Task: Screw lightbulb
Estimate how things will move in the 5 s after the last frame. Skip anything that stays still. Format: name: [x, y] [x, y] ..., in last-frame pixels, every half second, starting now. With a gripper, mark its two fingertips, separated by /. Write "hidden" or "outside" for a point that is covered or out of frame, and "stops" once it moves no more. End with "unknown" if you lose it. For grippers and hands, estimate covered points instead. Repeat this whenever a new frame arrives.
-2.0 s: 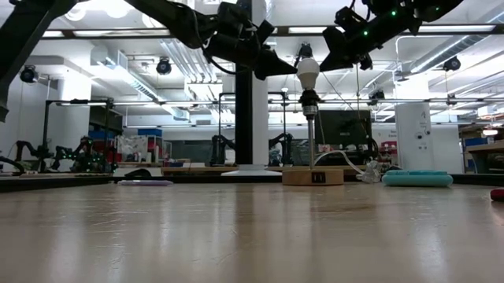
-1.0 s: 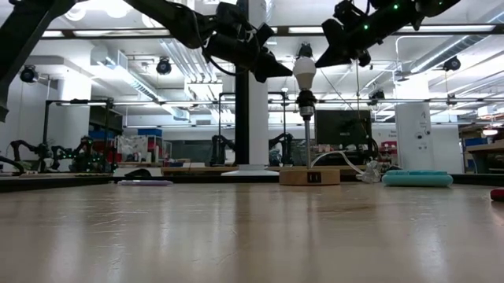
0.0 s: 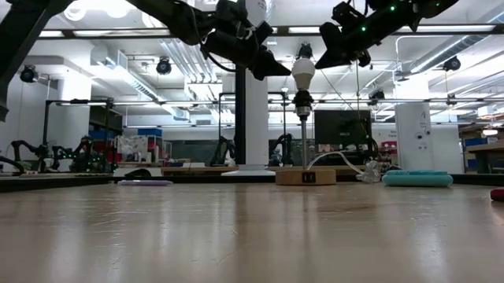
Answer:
robot's left gripper: [292, 73]/[292, 73] [291, 74]/[291, 74] [290, 77]/[290, 77] [290, 77]/[291, 77] [289, 79]/[290, 79] [281, 83]/[281, 83] [285, 74]/[285, 74] [289, 62]/[289, 62] [285, 75]/[285, 75] [285, 76]/[285, 76] [289, 66]/[289, 66]

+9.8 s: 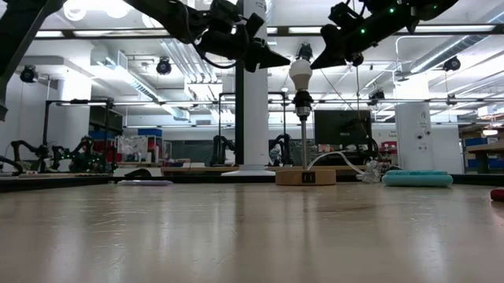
robot's left gripper: [290, 64]/[290, 64] [292, 71]/[292, 71] [292, 71]/[292, 71] [291, 74]/[291, 74] [290, 74]/[290, 74] [290, 76]/[290, 76] [286, 75]/[286, 75] [288, 69]/[288, 69] stops

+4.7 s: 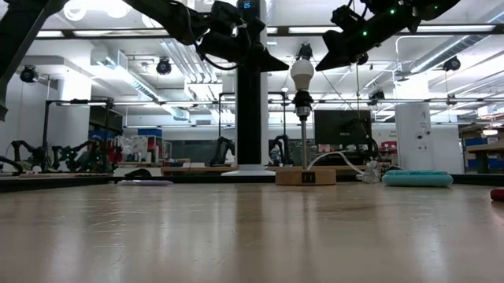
robot's left gripper: [288, 68]/[288, 68] [289, 68]/[289, 68] [291, 72]/[291, 72] [290, 76]/[290, 76] [284, 78]/[284, 78] [287, 75]/[287, 75] [290, 74]/[290, 74] [282, 81]/[282, 81] [288, 78]/[288, 78] stops

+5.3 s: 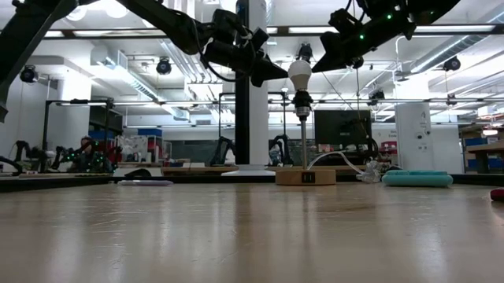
robot's right gripper: [313, 72]/[313, 72] [313, 74]/[313, 74] [317, 74]/[317, 74] [312, 66]/[312, 66] [312, 68]/[312, 68] [312, 70]/[312, 70] [311, 68]/[311, 68] [319, 63]/[319, 63] [317, 68]/[317, 68] [314, 66]/[314, 66] [319, 68]/[319, 68]

